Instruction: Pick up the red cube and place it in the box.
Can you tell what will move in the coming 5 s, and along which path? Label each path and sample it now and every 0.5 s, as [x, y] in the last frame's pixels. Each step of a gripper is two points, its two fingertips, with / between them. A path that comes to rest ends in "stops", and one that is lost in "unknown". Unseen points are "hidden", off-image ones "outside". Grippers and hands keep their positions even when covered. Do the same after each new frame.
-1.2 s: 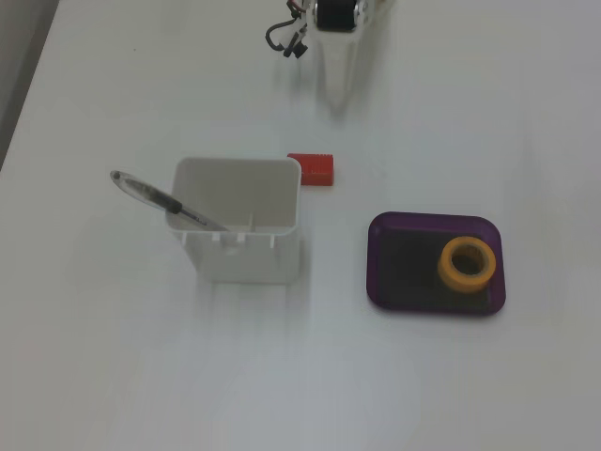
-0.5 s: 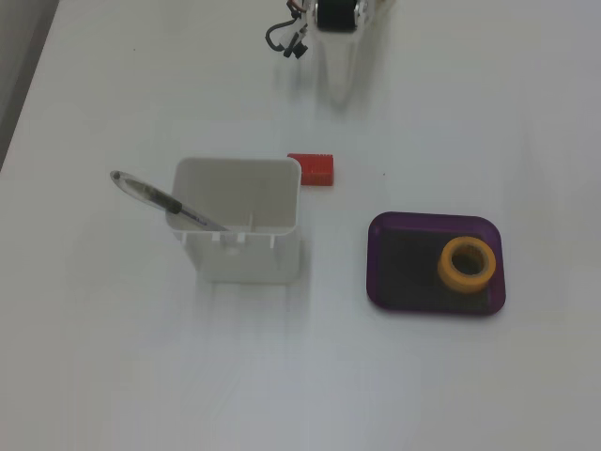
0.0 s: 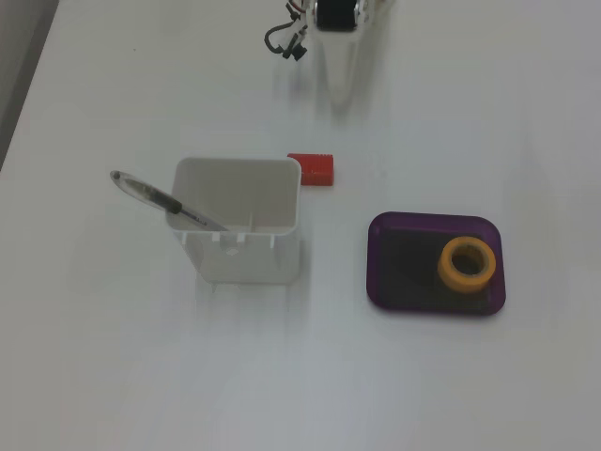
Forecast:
red cube: [311, 169] [311, 169] [311, 169] [311, 169] [311, 169] [311, 168] [318, 160] [351, 127] [387, 112] [427, 127] [434, 167]
gripper: [338, 94]/[338, 95] [337, 88]/[337, 88] [337, 90]/[335, 99] [333, 132]/[330, 148] [309, 153]/[303, 178] [306, 163]/[301, 187] [314, 164]/[313, 170] [319, 139]/[318, 146] [419, 92]/[421, 97] [448, 100]/[451, 104] [474, 160]/[476, 165]

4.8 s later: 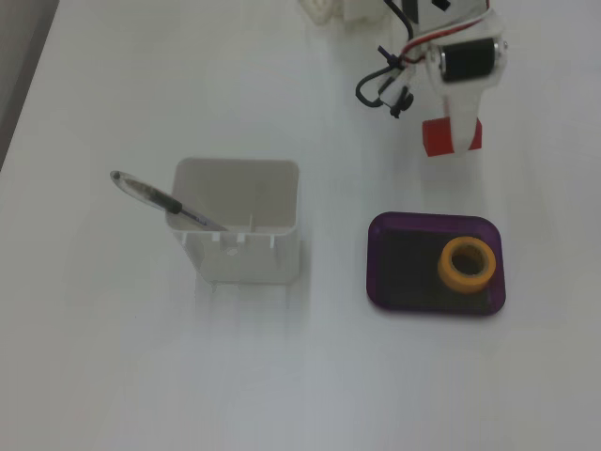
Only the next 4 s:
red cube: [452, 136] [407, 212] [416, 222] [415, 231] [414, 241] [413, 250] stops
gripper: [460, 136]/[462, 141] [425, 209]/[426, 215] [422, 218]/[422, 224] [421, 220]/[422, 230] [420, 203]/[421, 225] [428, 75]/[430, 94] [392, 24]/[397, 36] [350, 72]/[349, 82] [347, 86]/[346, 96]

